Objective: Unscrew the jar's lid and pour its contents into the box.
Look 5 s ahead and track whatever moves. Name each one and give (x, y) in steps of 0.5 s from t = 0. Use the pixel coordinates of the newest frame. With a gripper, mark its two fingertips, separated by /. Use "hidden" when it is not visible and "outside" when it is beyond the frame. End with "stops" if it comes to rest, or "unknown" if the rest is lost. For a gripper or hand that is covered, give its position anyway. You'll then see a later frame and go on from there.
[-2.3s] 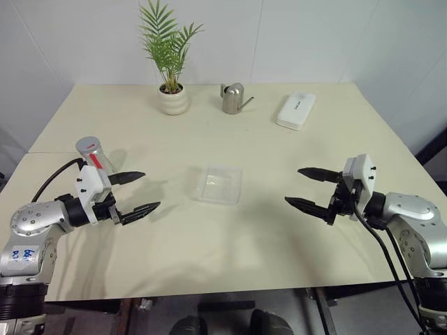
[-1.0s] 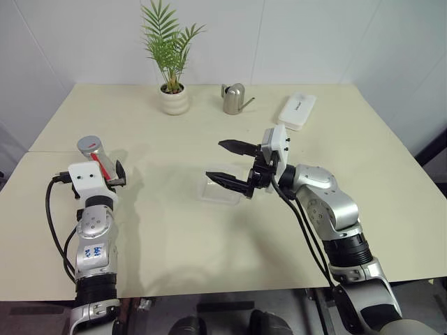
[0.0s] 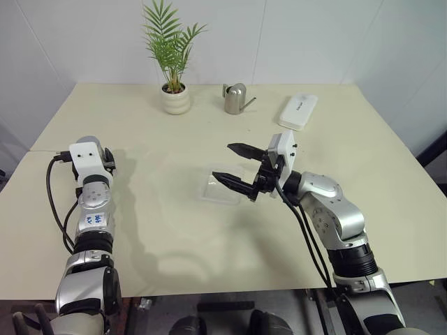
silver jar with red stripe: (98, 159) (124, 144) (186, 175) (202, 184) (206, 183) (211, 184) (215, 186) (206, 181) (201, 175) (202, 172) (200, 171)
grey lid with red arrow: (89, 144) (117, 125) (182, 156) (200, 165) (204, 165) (209, 166) (213, 167) (204, 161) (199, 155) (199, 153) (198, 151)
left gripper: (78, 149)/(106, 147) (112, 133)/(139, 136) (188, 161)/(202, 177) (208, 169)/(219, 188) (211, 168)/(222, 187) (216, 170)/(227, 190) (221, 172)/(232, 194) (213, 167)/(224, 187) (207, 161)/(219, 179) (206, 158)/(219, 177) (205, 157)/(217, 175)
right gripper: (227, 146)/(212, 172) (245, 146)/(229, 172) (221, 135)/(203, 162) (209, 137)/(190, 165) (203, 144)/(183, 171) (199, 150)/(189, 175) (200, 155)/(203, 184) (205, 137)/(206, 171) (192, 132)/(187, 169) (192, 136)/(183, 168) (198, 133)/(192, 165)

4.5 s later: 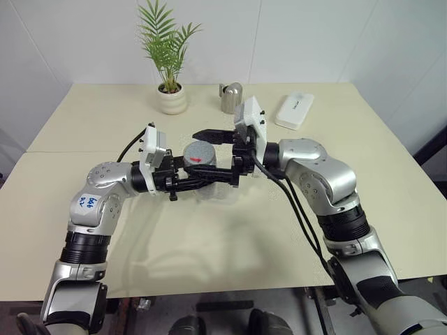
grey lid with red arrow: (199, 153) (198, 151) (196, 157) (197, 160) (198, 158) (197, 160) stops
right gripper: (192, 136)/(183, 168) (198, 133)/(192, 165) (222, 123)/(215, 154) (204, 130)/(196, 163) (200, 135)/(192, 168) (226, 128)/(219, 158) (196, 133)/(187, 165) (189, 137)/(181, 169) (205, 138)/(198, 170) (198, 141)/(191, 172) (192, 144)/(186, 174)

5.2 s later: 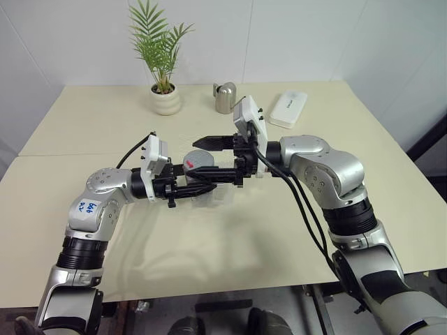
silver jar with red stripe: (200, 180) (197, 179) (191, 179) (190, 172) (187, 163) (194, 152) (203, 144) (211, 137) (177, 135) (122, 172) (114, 176)
grey lid with red arrow: (198, 162) (230, 163) (310, 171) (314, 199) (309, 199) hidden hidden hidden hidden hidden hidden
left gripper: (206, 167)/(217, 185) (203, 166)/(214, 184) (196, 165)/(207, 182) (195, 158)/(208, 175) (192, 149)/(205, 165) (200, 144)/(211, 153) (213, 143)/(220, 144) (223, 141)/(228, 136) (180, 137)/(183, 121) (110, 162)/(135, 165) (98, 167)/(127, 170)
right gripper: (192, 144)/(185, 172) (223, 151)/(215, 168) (307, 161)/(295, 169) (318, 187)/(298, 195) (303, 148)/(287, 171) (281, 159)/(269, 185) (274, 162)/(262, 188) (269, 164)/(256, 189) (267, 167)/(256, 193) stops

